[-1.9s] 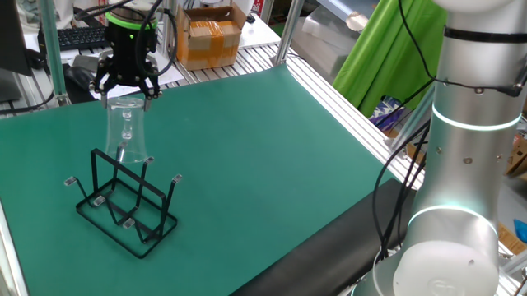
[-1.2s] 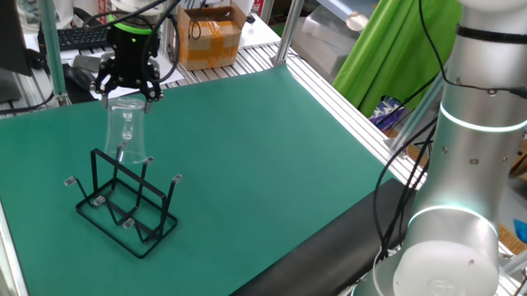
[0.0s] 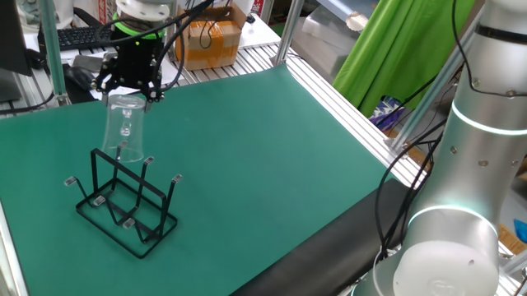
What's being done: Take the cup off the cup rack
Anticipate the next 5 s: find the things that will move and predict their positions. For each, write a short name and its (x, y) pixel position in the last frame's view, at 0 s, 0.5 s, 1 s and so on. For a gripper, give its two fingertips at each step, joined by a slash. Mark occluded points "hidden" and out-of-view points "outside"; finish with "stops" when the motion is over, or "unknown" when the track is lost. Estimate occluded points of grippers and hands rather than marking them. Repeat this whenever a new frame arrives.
clear plastic cup: (124, 129) (128, 121) (133, 114) (137, 108) (141, 104) stops
gripper: (108, 105)/(142, 111) (111, 100)/(145, 105) (115, 90)/(149, 95) (121, 83)/(154, 87) (124, 81)/(157, 84) stops

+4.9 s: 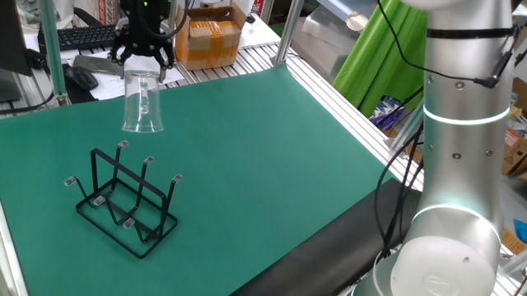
clear plastic cup: (142, 102) (142, 103) (147, 102) (154, 101) (160, 103) (161, 109) (169, 114) (171, 123) (174, 125) stops
gripper: (125, 79)/(158, 82) (125, 79)/(158, 83) (130, 78)/(163, 81) (136, 79)/(167, 81) (143, 82)/(172, 82) (144, 90)/(173, 90) (152, 93)/(180, 93) (156, 103)/(183, 103) (159, 107)/(186, 106) (161, 110)/(188, 109) (161, 111)/(188, 110)

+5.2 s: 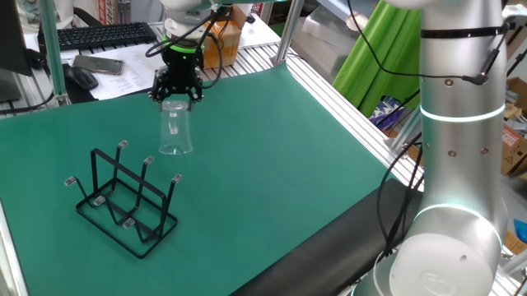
clear plastic cup: (175, 128) (175, 128) (175, 129) (174, 130) (175, 132) (175, 144) stops
gripper: (161, 111)/(188, 110) (161, 111)/(187, 110) (160, 112)/(187, 112) (160, 112)/(186, 112) (160, 112)/(186, 112) (158, 112)/(188, 112) (159, 112)/(188, 112) (162, 113)/(183, 114) (172, 110)/(177, 110) (177, 104)/(177, 104) (179, 100)/(179, 100)

